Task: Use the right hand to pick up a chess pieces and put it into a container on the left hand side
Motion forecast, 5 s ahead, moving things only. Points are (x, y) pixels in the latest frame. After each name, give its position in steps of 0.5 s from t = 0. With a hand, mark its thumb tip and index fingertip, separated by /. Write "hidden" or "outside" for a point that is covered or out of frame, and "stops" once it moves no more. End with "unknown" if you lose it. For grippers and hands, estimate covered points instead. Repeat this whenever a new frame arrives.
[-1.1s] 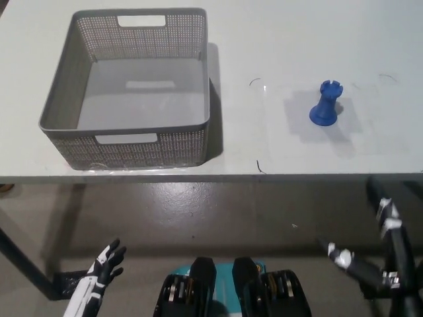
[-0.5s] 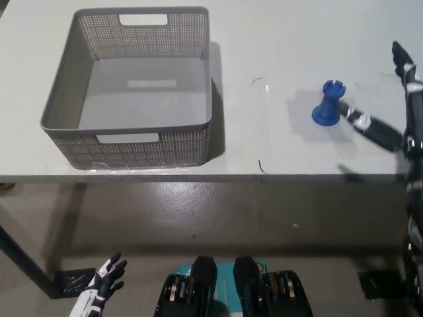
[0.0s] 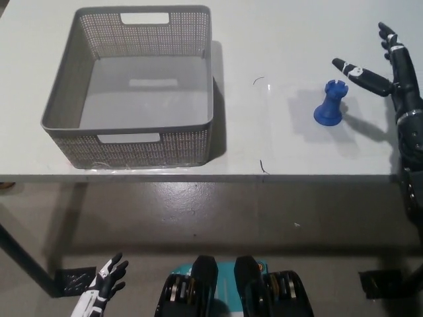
blue rook chess piece: (329, 104) (329, 104) (330, 104) (332, 103) (337, 115) (336, 85) hidden (98, 3) (119, 22) (153, 54) (174, 75)
left robot hand: (109, 276)/(121, 253) (109, 278)/(121, 254) (109, 277)/(121, 254) (108, 276)/(120, 254) (107, 270)/(119, 248) (103, 266)/(116, 242) (102, 266)/(114, 241) (106, 269)/(119, 245) (110, 267)/(124, 242) (113, 261)/(127, 236) (114, 255)/(130, 228)
right robot hand: (333, 61)/(379, 24) (316, 78)/(356, 50) (306, 87)/(343, 62) (305, 90)/(341, 67) (330, 94)/(336, 83) (336, 60)/(339, 50) outside outside outside (135, 27)/(128, 14) (156, 48)/(153, 29)

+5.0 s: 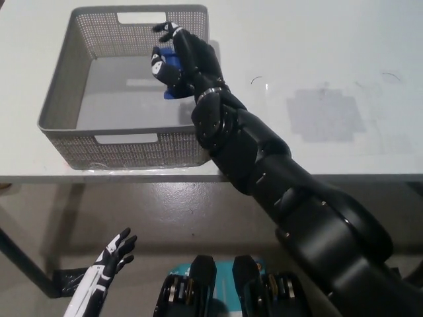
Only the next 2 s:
blue rook chess piece: (174, 75) (153, 131) (149, 131) stops
left robot hand: (114, 255)/(130, 228) (119, 247)/(133, 222) (122, 246)/(135, 222) (121, 252)/(135, 227) (120, 255)/(133, 230)
right robot hand: (156, 48)/(153, 29) (142, 87)/(167, 38) (161, 0)/(185, 0) (205, 1)/(262, 0) (309, 182)/(353, 126)

